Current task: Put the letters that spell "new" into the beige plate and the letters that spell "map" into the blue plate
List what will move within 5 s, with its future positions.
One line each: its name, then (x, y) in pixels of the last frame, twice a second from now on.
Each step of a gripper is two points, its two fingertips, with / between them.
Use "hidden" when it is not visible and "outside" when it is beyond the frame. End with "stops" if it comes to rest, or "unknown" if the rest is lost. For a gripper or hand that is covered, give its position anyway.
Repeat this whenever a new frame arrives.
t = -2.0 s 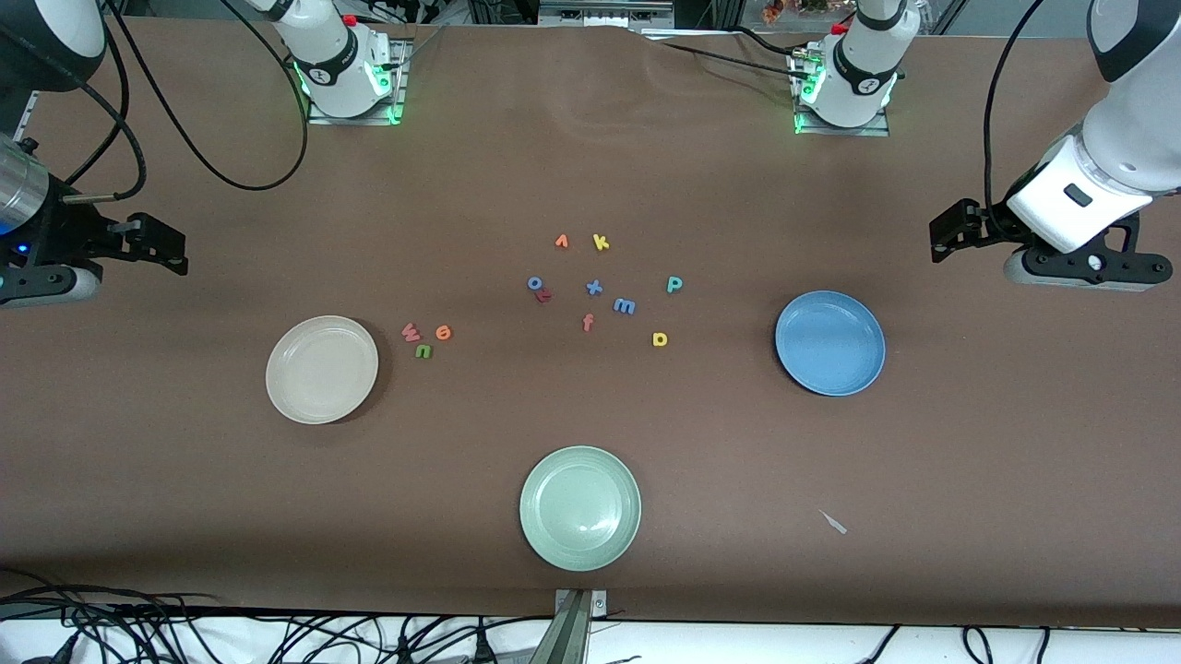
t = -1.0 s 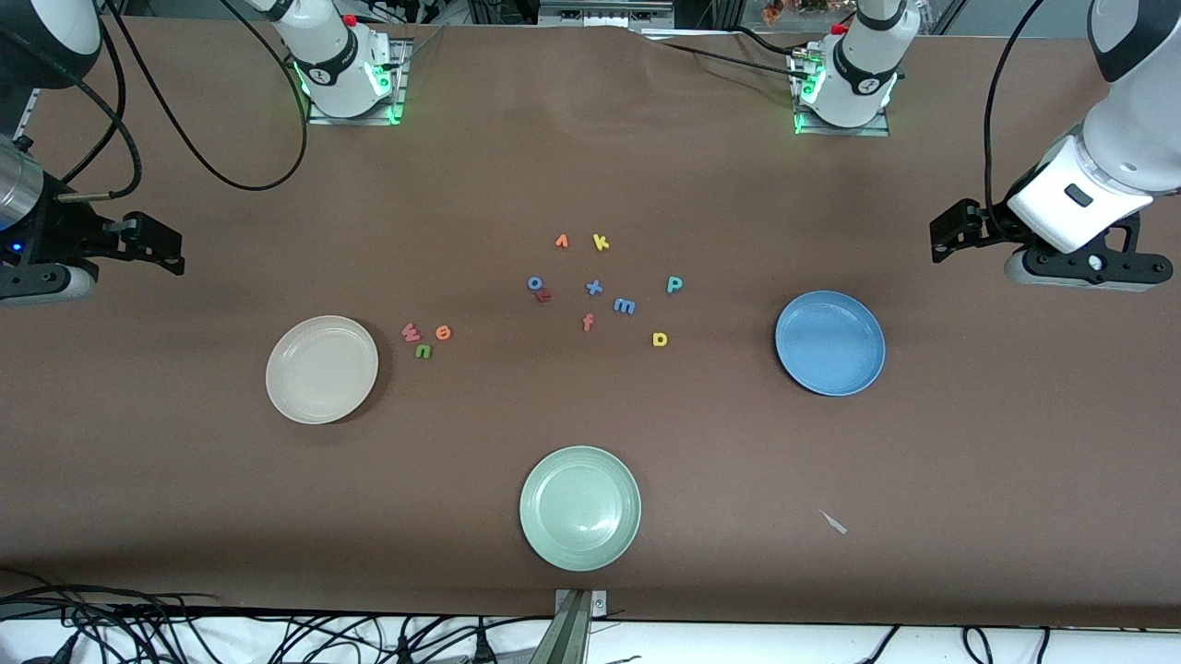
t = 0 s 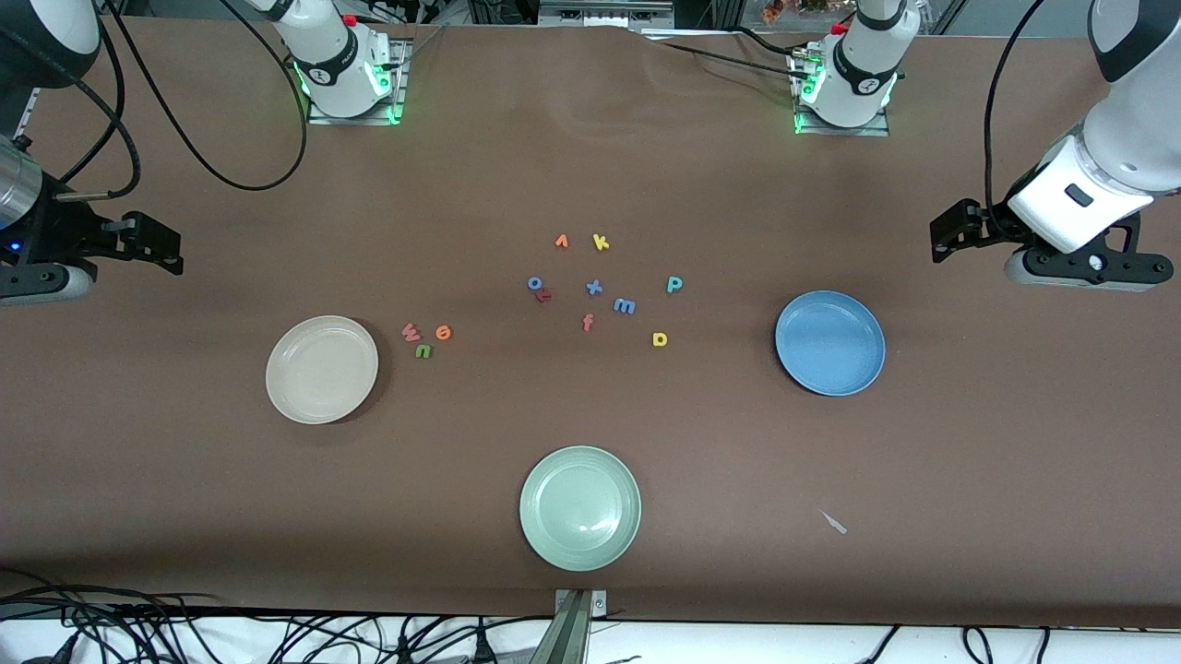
robot's left gripper: (937, 255)/(1011, 260) (937, 255)/(1011, 260) (937, 255)/(1011, 260) (937, 255)/(1011, 260) (937, 255)/(1011, 260) (937, 255)/(1011, 260) (937, 255)/(1011, 260) (936, 254)/(1010, 260) (937, 255)/(1011, 260) (936, 254)/(1010, 260) (893, 260)/(964, 269)
robot's right gripper: (100, 274)/(178, 267) (100, 274)/(178, 267) (102, 274)/(179, 267) (104, 271)/(182, 264) (122, 273)/(198, 263) (147, 278)/(222, 266) (233, 316)/(297, 304) (338, 350)/(393, 341) (401, 341)/(450, 338) (416, 330)/(463, 333) (421, 325)/(464, 332)

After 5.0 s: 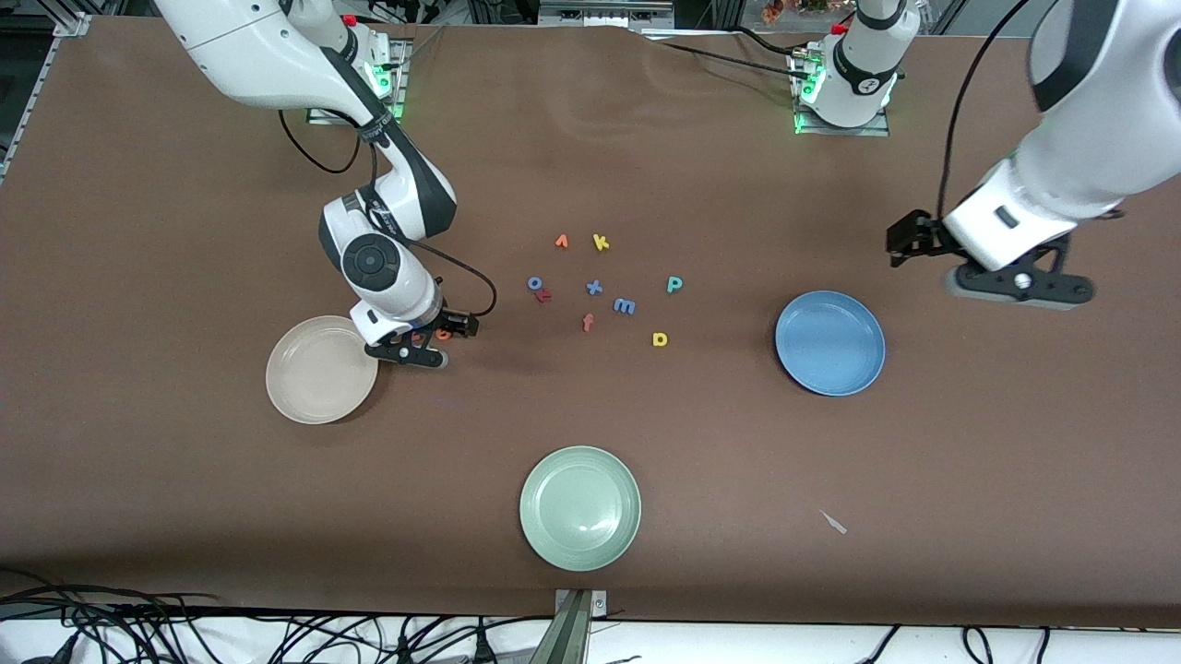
robot's left gripper: (896, 259)/(968, 268) (799, 281)/(860, 297) (706, 318)/(760, 334) (650, 297)/(700, 300) (631, 312)/(671, 286) (614, 313)/(638, 275) (616, 317)/(632, 290) (619, 312)/(625, 302) (652, 307)/(661, 297) (741, 333)/(754, 327) (804, 340)/(818, 338)
robot's right gripper: (421, 325)/(464, 332) (428, 327)/(463, 333) (430, 329)/(459, 334) (429, 331)/(454, 335) (428, 333)/(450, 336) (431, 333)/(448, 336) (433, 334)/(447, 336) (399, 330)/(414, 332) (309, 341)/(325, 340) (323, 344)/(355, 344) (392, 332)/(423, 335)

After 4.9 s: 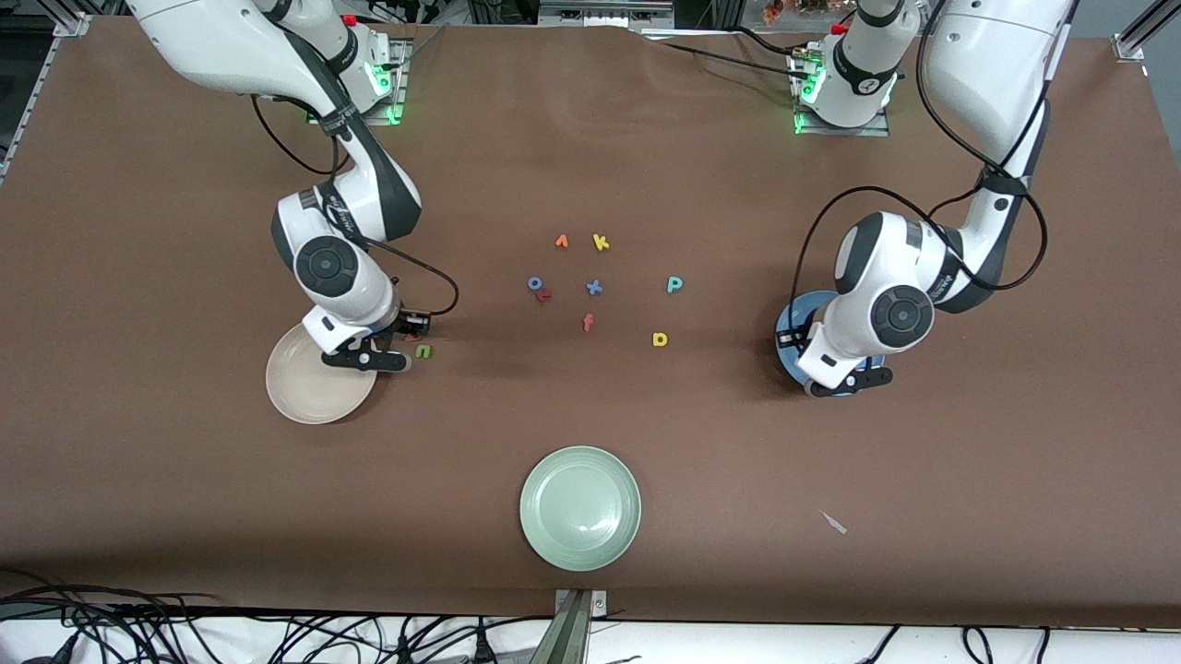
green letter n: (423, 350) hidden hidden hidden hidden hidden hidden hidden hidden hidden (334, 361)
teal letter p: (675, 284) (675, 284) (675, 284) hidden hidden hidden hidden hidden hidden (801, 343) (801, 343)
robot's left gripper: (793, 337)/(807, 334) (808, 342)/(837, 341) (721, 303)/(770, 302) (659, 280)/(702, 290) (652, 278)/(689, 289) (667, 282)/(681, 287) (680, 282)/(693, 287) (766, 308)/(780, 315) (796, 332)/(816, 343) (751, 323)/(798, 346) (663, 314)/(713, 326)
robot's right gripper: (383, 330)/(415, 333) (409, 350)/(440, 352) (412, 355)/(441, 357) (415, 353)/(443, 355) (417, 354)/(441, 355) (422, 354)/(435, 355) (351, 350)/(365, 349) (318, 354)/(338, 351) (344, 347)/(375, 346) (382, 333)/(413, 335) (383, 331)/(414, 338)

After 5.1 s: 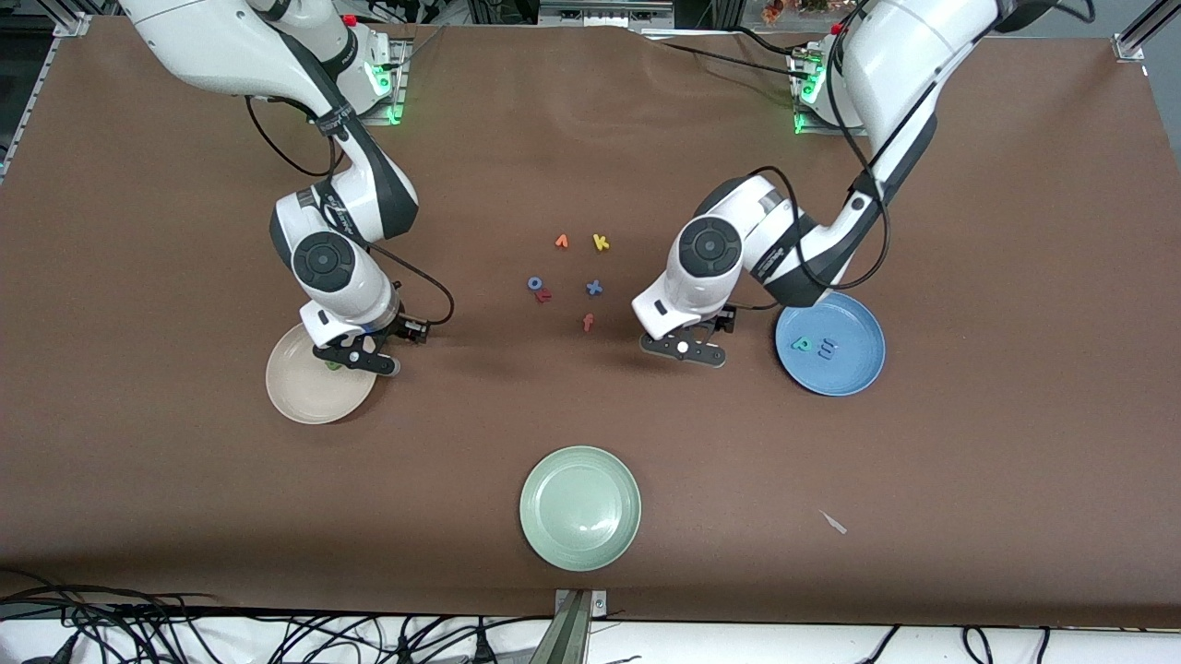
pink letter w: hidden hidden (410, 332) hidden hidden hidden hidden (332, 341) (338, 344) (346, 348) (352, 350)
robot's left gripper: (659, 316)/(709, 327) (638, 340)/(677, 346) (642, 335)/(675, 339) (664, 332)/(678, 334) (750, 321)/(765, 325) (810, 318)/(824, 324) (805, 308)/(840, 324) (807, 306)/(865, 325) (842, 318)/(908, 331) (923, 274)/(997, 279) (919, 251)/(991, 255)
robot's right gripper: (384, 331)/(415, 339) (397, 332)/(425, 345) (401, 325)/(428, 338) (389, 329)/(416, 342) (391, 331)/(416, 344) (396, 333)/(416, 343) (398, 335)/(415, 343) (375, 334)/(393, 340) (333, 340)/(352, 345) (334, 338)/(363, 346) (264, 312)/(324, 318)

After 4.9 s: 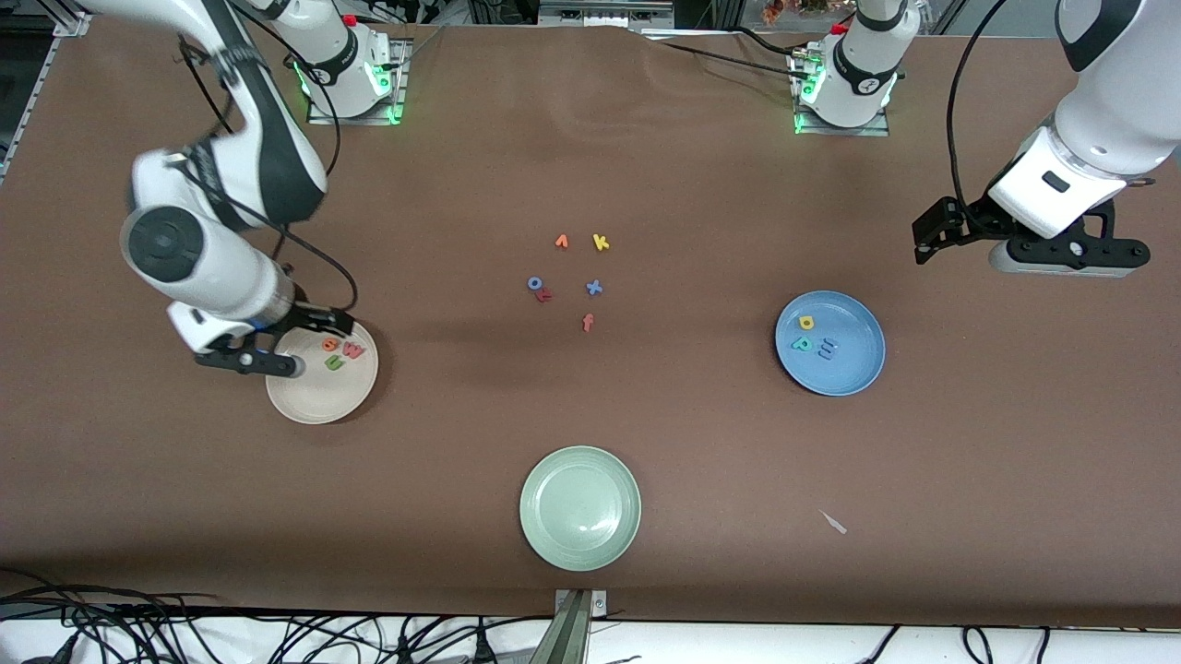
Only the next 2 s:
robot's left gripper: (920, 256)/(991, 260) (952, 231)/(1026, 232) (951, 229)/(1025, 230) (975, 220)/(1051, 226) (976, 219)/(1052, 226)
robot's right gripper: (287, 324)/(340, 332) (197, 249)/(266, 246) (146, 225)/(214, 216) stops

